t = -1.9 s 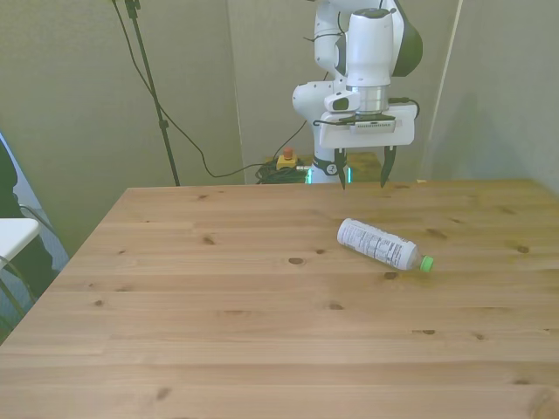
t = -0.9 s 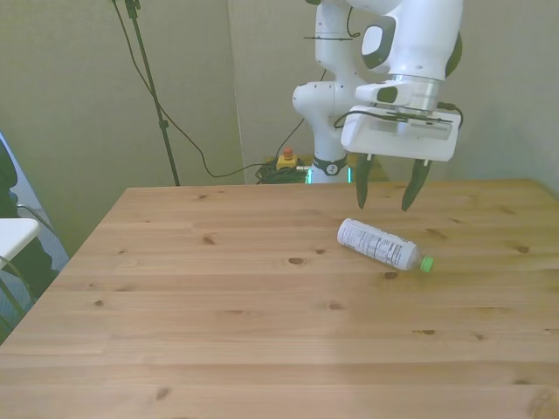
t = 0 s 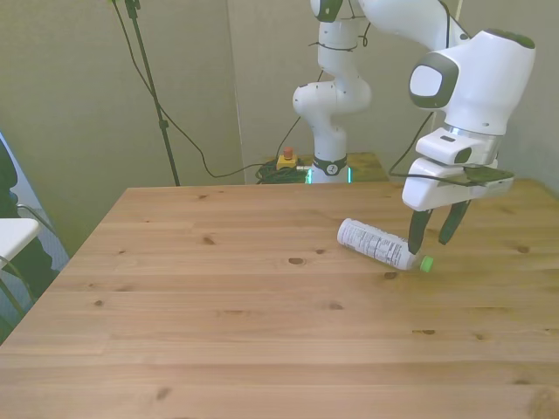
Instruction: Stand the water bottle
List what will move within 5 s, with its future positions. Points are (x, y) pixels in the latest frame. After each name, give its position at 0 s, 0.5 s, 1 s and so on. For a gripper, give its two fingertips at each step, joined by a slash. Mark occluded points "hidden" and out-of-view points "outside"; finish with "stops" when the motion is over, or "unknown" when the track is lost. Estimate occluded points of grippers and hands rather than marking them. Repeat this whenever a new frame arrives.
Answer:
water bottle with green cap: (383, 245) (383, 245) (383, 245) (383, 245) (383, 245) (385, 243) (393, 227) (378, 232) (354, 247) (337, 248) (326, 263)
gripper: (418, 250)/(446, 241) (412, 265)/(438, 254) (412, 275)/(436, 262) (411, 275)/(435, 263) (416, 272)/(430, 265) (418, 271)/(425, 267) (421, 253)/(433, 252) (378, 241)/(392, 244) (339, 250)/(352, 258) (320, 209)/(331, 220) (309, 226)/(319, 237)

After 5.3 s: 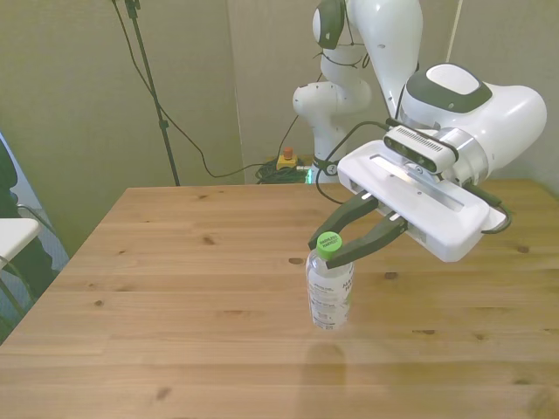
water bottle with green cap: (330, 284) (342, 317) (344, 341) (346, 349) (344, 349) (340, 345) stops
gripper: (321, 244)/(331, 255) (338, 272)/(350, 284) (341, 303)/(354, 317) (344, 314)/(357, 328) (342, 312)/(359, 332) (331, 303)/(367, 345) (327, 296)/(375, 350) (328, 250)/(375, 288) (367, 204)/(416, 227) (367, 187)/(412, 199) (366, 174)/(408, 175)

